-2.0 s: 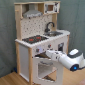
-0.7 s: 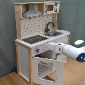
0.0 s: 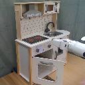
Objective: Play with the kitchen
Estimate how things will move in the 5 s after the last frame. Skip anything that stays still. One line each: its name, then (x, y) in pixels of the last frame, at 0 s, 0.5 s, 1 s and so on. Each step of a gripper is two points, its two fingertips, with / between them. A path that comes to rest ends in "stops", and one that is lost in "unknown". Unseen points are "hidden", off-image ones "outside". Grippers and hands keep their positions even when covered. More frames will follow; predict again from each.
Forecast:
gripper: (53, 39)/(60, 39) (56, 38)/(63, 38) (58, 35)/(64, 35) (58, 32)/(65, 31) (58, 29)/(64, 28) (58, 26)/(64, 25) (58, 23)/(64, 22) (58, 20)/(63, 19) (56, 18)/(61, 17) (55, 16)/(60, 15) (54, 13)/(59, 13)

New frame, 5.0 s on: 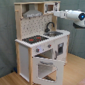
gripper: (54, 13)/(59, 13) (54, 11)/(60, 11) (54, 10)/(59, 10) (51, 10)/(57, 9) (49, 10)/(55, 9) (47, 11)/(53, 10) (45, 11)/(51, 10) (43, 10)/(49, 9) (43, 10)/(49, 10) (46, 10)/(46, 10) (47, 10)/(47, 10)

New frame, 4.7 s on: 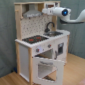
white toy microwave door: (52, 8) (52, 8) (53, 8) (54, 8) (55, 8) (55, 8) stops
gripper: (46, 10)/(46, 10) (48, 10)/(48, 10) (50, 10)/(50, 10) (52, 10)/(52, 10) (54, 10)/(54, 10) (56, 10)/(56, 10) (59, 9)/(59, 9) (58, 8)/(60, 8) (58, 6)/(63, 6) (58, 3)/(63, 4) (57, 3)/(62, 4)

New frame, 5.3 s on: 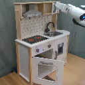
gripper: (56, 2)/(61, 4) outside/(61, 2) outside/(61, 2) outside/(60, 3) outside/(59, 5) (54, 2)/(57, 7) (53, 4)/(55, 9) (52, 6)/(54, 11) (52, 6)/(53, 12) (52, 6)/(52, 13) (51, 7)/(50, 14)

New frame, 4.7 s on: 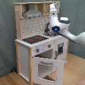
white toy microwave door: (55, 8) (55, 8) (55, 8) (55, 8) (55, 8) (55, 8) (55, 8) (55, 8) (56, 8) (58, 8) (60, 8)
gripper: (51, 6)/(51, 13) (50, 7)/(50, 14) (50, 6)/(49, 13) (50, 5)/(48, 12) (49, 5)/(47, 12) (50, 6)/(49, 10) (50, 7)/(50, 7) (51, 8)/(51, 8) (54, 7)/(54, 7) (57, 8)/(57, 8) (60, 9)/(60, 9)

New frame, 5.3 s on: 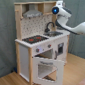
white toy microwave door: (61, 8) (63, 8) (64, 8) (65, 8) (66, 8) stops
gripper: (62, 10)/(62, 10) (63, 11)/(63, 11) (65, 11)/(65, 11) (68, 10)/(68, 10) (69, 11)/(69, 11) (68, 8)/(68, 12) (68, 6)/(67, 13) (65, 8)/(65, 16) (61, 13)/(61, 20) (58, 14)/(60, 21) (56, 16)/(58, 22)

